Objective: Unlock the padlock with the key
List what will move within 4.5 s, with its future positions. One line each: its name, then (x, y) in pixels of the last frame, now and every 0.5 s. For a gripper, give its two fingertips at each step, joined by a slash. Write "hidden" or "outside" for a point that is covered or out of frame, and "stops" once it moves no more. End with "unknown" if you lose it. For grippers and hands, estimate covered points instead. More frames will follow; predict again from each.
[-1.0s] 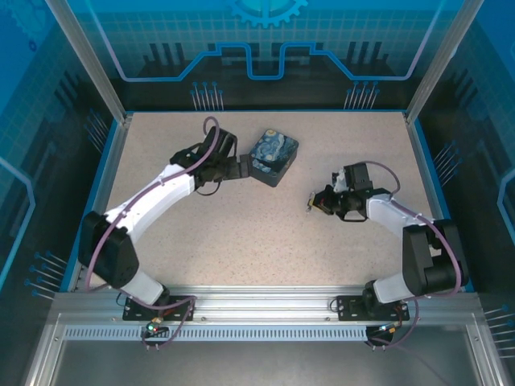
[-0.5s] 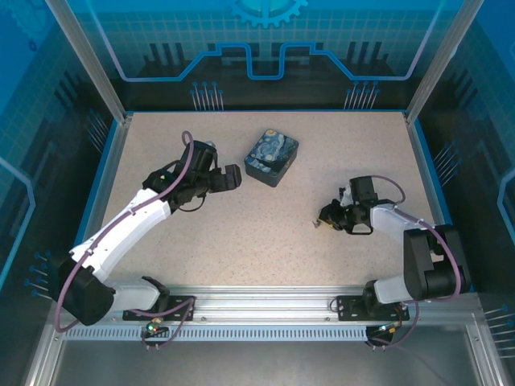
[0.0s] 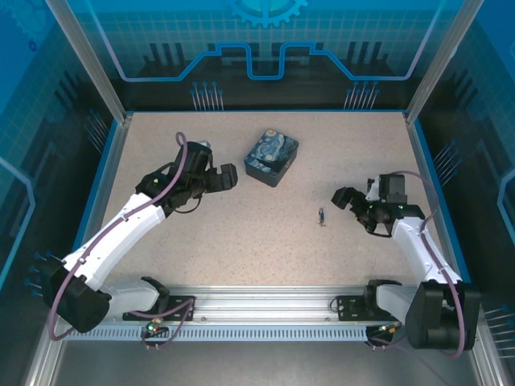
robot's left gripper: (201, 179)/(230, 174) (176, 175)/(207, 172) (168, 177)/(200, 174) (170, 177)/(202, 174) (172, 177)/(203, 173) (169, 175)/(201, 171) (160, 184)/(190, 181) (160, 182)/(188, 179) (168, 181)/(195, 181) (170, 181)/(196, 181)
robot's right gripper: (335, 200)/(354, 215) (357, 182)/(381, 197) (340, 180)/(363, 193) (295, 196)/(316, 205) (308, 204)/(328, 214) (338, 181)/(360, 192) (363, 180)/(390, 192) (349, 184)/(377, 188) (339, 180)/(366, 179) (337, 180)/(365, 178)

